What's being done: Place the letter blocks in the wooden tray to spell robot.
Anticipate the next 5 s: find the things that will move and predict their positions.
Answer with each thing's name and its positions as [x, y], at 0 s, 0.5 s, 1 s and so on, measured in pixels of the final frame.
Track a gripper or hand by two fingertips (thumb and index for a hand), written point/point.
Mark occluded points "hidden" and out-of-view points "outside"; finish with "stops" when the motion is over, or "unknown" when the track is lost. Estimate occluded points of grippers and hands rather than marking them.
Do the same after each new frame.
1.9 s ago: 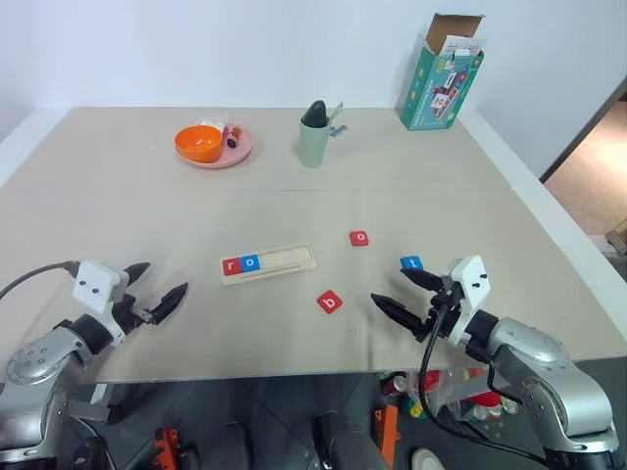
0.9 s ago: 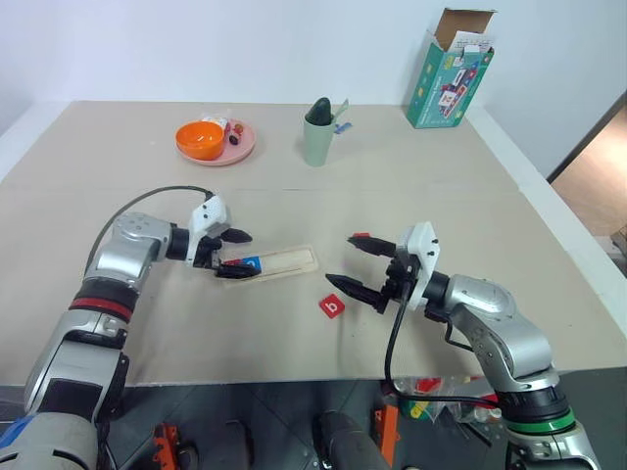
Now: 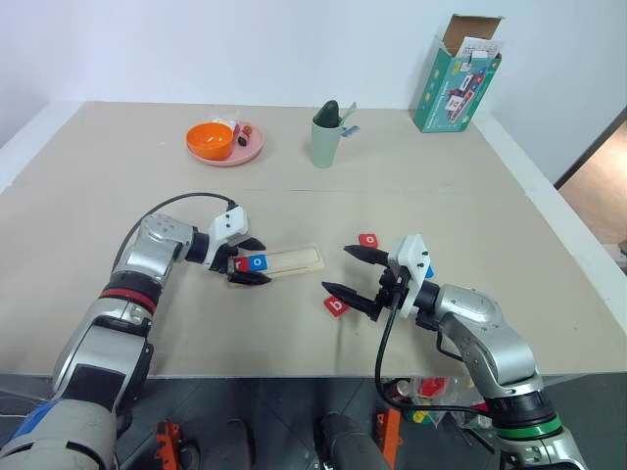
wooden tray: [275, 262] [279, 276] [277, 285] [271, 284] stops
red letter r block: [239, 264] [242, 274] [240, 281] [234, 280] stops
blue letter o block: [258, 262] [260, 273] [258, 281] [253, 280] stops
red letter b block: [336, 305] [336, 307] [337, 309] [336, 309] [337, 310] [338, 308] [339, 307] [348, 292] [357, 278] stops
grey handheld controller: hidden hidden hidden hidden hidden hidden hidden hidden hidden [18, 301] [33, 285]
left gripper: [266, 248]/[271, 280] [270, 259]/[273, 292] [270, 267]/[270, 302] [265, 264]/[263, 302] [256, 268]/[250, 310] [270, 282]/[272, 332] [274, 279]/[281, 329] [276, 282]/[284, 333] [278, 286]/[286, 337] [280, 290]/[287, 341] [278, 294]/[286, 344]
right gripper: [344, 248]/[321, 283] [344, 252]/[322, 286] [344, 254]/[322, 289] [347, 257]/[325, 292] [345, 277]/[324, 316] [345, 278]/[318, 309] [345, 288]/[317, 316] [353, 281]/[332, 299] [361, 273]/[346, 282] [363, 265]/[347, 291] [355, 262]/[354, 300]
human hand: outside outside outside outside outside outside outside outside outside [29, 278]/[35, 258] [54, 264]/[60, 248]

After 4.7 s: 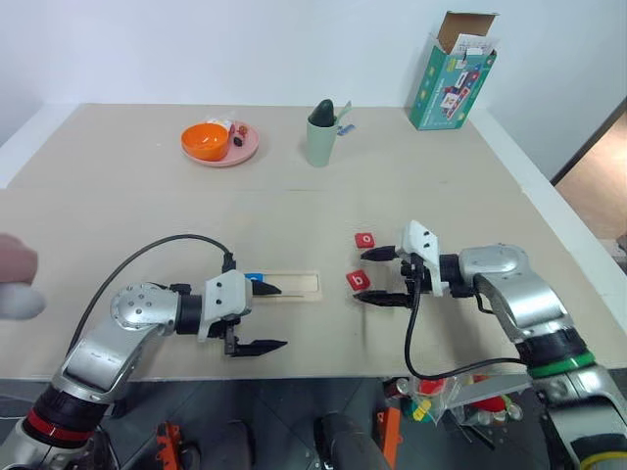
red letter b block: [358, 280] [358, 279] [351, 280] [312, 273] [271, 274] [265, 279] stops
grey handheld controller: [18, 301] [43, 275] [12, 288] hidden hidden hidden hidden hidden hidden hidden hidden
left gripper: [282, 292]/[288, 343] [275, 296]/[284, 346] [272, 290]/[282, 341] [243, 278]/[262, 320] [220, 276]/[245, 311] stops
right gripper: [361, 257]/[353, 296] [351, 265]/[355, 304] [347, 271]/[347, 290] [309, 264]/[307, 283] [268, 265]/[265, 284] [263, 269]/[259, 289] stops
human hand: [29, 278]/[35, 258] [71, 255]/[76, 241] [20, 266]/[25, 249] outside outside outside outside outside outside outside outside

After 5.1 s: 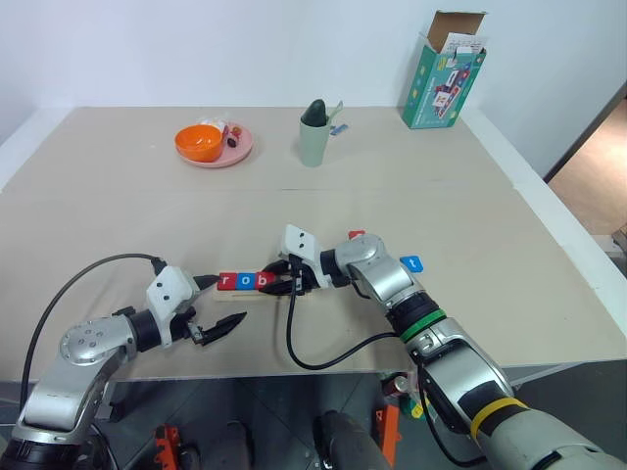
red letter o block: [358, 238] [358, 238] [357, 238] [357, 238] [357, 247] [357, 271] [355, 286] stops
grey handheld controller: hidden hidden hidden hidden hidden hidden hidden [17, 310] [29, 312] [38, 315] [46, 314]
left gripper: [220, 278]/[247, 312] [221, 279]/[247, 314] [239, 271]/[262, 310] [261, 260]/[281, 304] [257, 266]/[278, 308] [253, 271]/[274, 313] [250, 274]/[269, 316] [250, 275]/[269, 317] [247, 278]/[267, 320] stops
right gripper: [262, 271]/[259, 290] [265, 260]/[258, 298] [312, 238]/[297, 262] [364, 225]/[343, 235] [360, 239]/[345, 249] [361, 263]/[345, 272] [357, 274]/[343, 289] [351, 265]/[347, 297] [349, 272]/[351, 307] [351, 273]/[352, 305] [352, 270]/[353, 300]
human hand: outside outside outside outside outside outside outside [25, 288]/[31, 268] [51, 290]/[56, 270] [64, 293]/[69, 274] [71, 291]/[76, 274]

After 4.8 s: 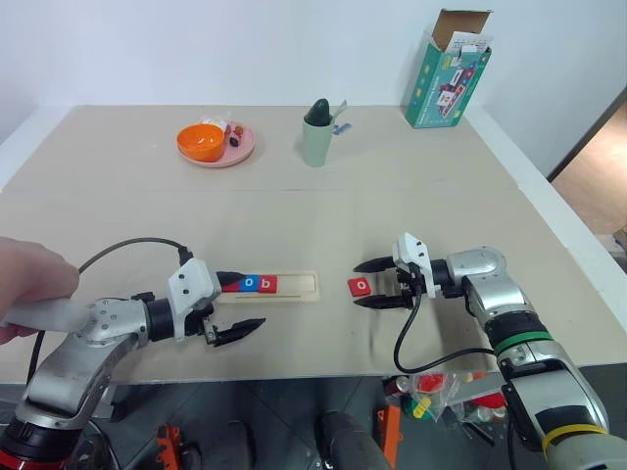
red letter o block: [359, 286] [358, 286] [358, 286] [358, 287] [358, 286] [356, 285] [355, 285] [324, 271] [289, 280] stops
grey handheld controller: [45, 314] [47, 313] [49, 312] [53, 302] [57, 299] [59, 300] [51, 301] hidden hidden hidden hidden
left gripper: [245, 276]/[265, 319] [244, 277]/[265, 320] [244, 277]/[265, 320] [243, 279]/[264, 322] [242, 281]/[262, 325] [242, 284]/[262, 327] [242, 283]/[262, 326] [232, 277]/[253, 316] [226, 275]/[251, 311] stops
right gripper: [353, 270]/[354, 302] [351, 271]/[352, 298] [349, 271]/[350, 294] [352, 264]/[354, 302] [351, 269]/[353, 300] [351, 275]/[351, 297] [351, 276]/[350, 296] [320, 261]/[318, 282] [286, 271]/[283, 291] stops
human hand: [71, 292]/[76, 274] [71, 291]/[76, 273] [71, 290]/[75, 272] [75, 280]/[80, 264] [80, 278]/[85, 262] [83, 280]/[88, 266] [75, 280]/[80, 265] outside outside outside outside

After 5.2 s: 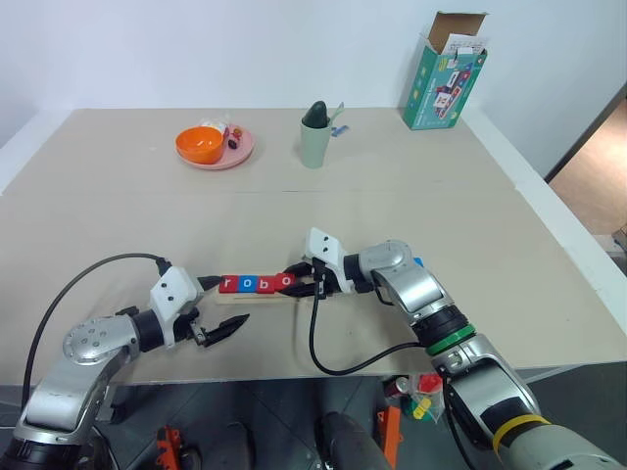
blue letter t block: [413, 265] [413, 265] [414, 266] [417, 267] [416, 264] [402, 267] [355, 277] [349, 272] stops
left gripper: [224, 279]/[250, 314] [250, 269]/[273, 309] [253, 273]/[274, 314] [269, 278]/[283, 326] [277, 276]/[288, 325] [277, 277]/[288, 327] [275, 278]/[286, 326] [272, 281]/[284, 328] [269, 283]/[282, 330] [266, 284]/[280, 331] [262, 284]/[278, 330]
right gripper: [283, 272]/[278, 291] [283, 270]/[279, 289] [306, 250]/[294, 283] [402, 215]/[367, 227] [422, 252]/[398, 251] [408, 262]/[390, 268] [362, 273]/[345, 284] [355, 268]/[340, 279] [349, 263]/[340, 284] [343, 258]/[341, 289] [340, 258]/[341, 295]

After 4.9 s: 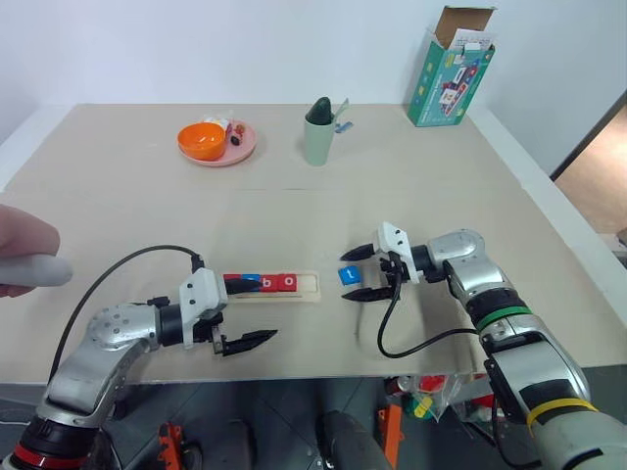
blue letter t block: [350, 275] [347, 274] [347, 274] [345, 273] [337, 270] [323, 271] [307, 280] stops
grey handheld controller: [32, 270] [37, 279] [44, 284] [55, 279] [56, 279] hidden hidden hidden hidden hidden hidden
left gripper: [263, 284]/[278, 330] [261, 284]/[277, 330] [263, 280]/[277, 326] [262, 280]/[277, 326] [256, 277]/[273, 322] [246, 273]/[265, 314] [244, 276]/[265, 314] [241, 278]/[265, 317] [241, 278]/[265, 317] [245, 276]/[267, 315] [246, 276]/[267, 315]
right gripper: [340, 258]/[341, 296] [341, 257]/[342, 293] [337, 258]/[338, 286] [343, 260]/[342, 285] [336, 261]/[334, 280] [320, 262]/[319, 281] [306, 270]/[303, 290] [302, 269]/[299, 289] stops
human hand: [53, 252]/[58, 235] [63, 260]/[69, 246] [69, 265]/[73, 251] [80, 262]/[85, 246] [81, 262]/[86, 247] outside outside outside outside outside outside

